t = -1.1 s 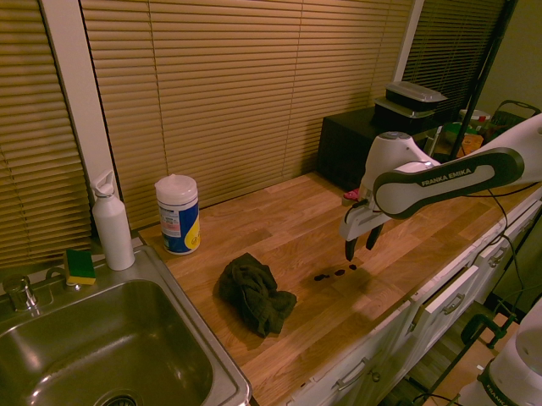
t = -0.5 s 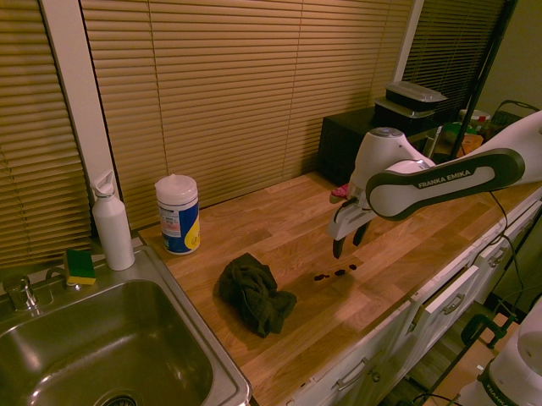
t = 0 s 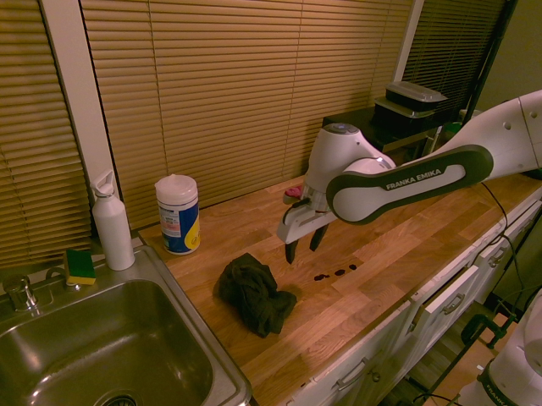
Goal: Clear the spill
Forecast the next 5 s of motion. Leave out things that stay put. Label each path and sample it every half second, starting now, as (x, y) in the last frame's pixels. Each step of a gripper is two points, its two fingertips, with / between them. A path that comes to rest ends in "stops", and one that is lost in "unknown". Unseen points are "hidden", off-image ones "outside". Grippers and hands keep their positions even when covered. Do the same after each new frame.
dark green cloth: (257, 293) (257, 293) (257, 293) (257, 293) (262, 293) (266, 293) (279, 288) (307, 277) (341, 263) (347, 261) (352, 259)
gripper: (316, 247)/(294, 258) (282, 257)/(258, 269) (264, 271)/(239, 284) (260, 280)/(236, 293) (260, 282)/(245, 291) (262, 284)/(254, 289) (280, 275)/(272, 280) (312, 264)/(305, 268) (344, 250)/(338, 255) (369, 238)/(363, 242) (358, 246)/(352, 250)

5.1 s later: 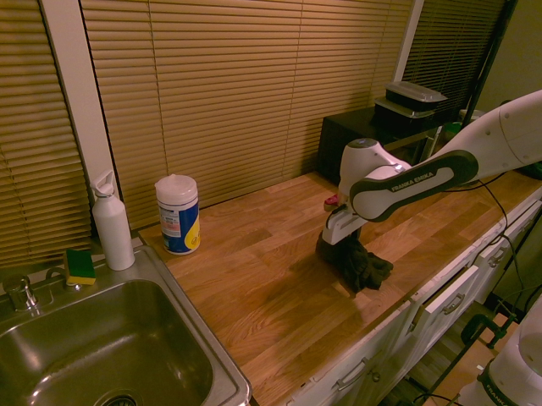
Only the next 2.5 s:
dark green cloth: (353, 259) (324, 278) (291, 293) (265, 301) (257, 301) (256, 301)
gripper: (353, 249)/(347, 253) (324, 269)/(318, 274) (288, 282)/(281, 287) (256, 288)/(248, 294) (251, 284)/(242, 291) (254, 260)/(233, 275)

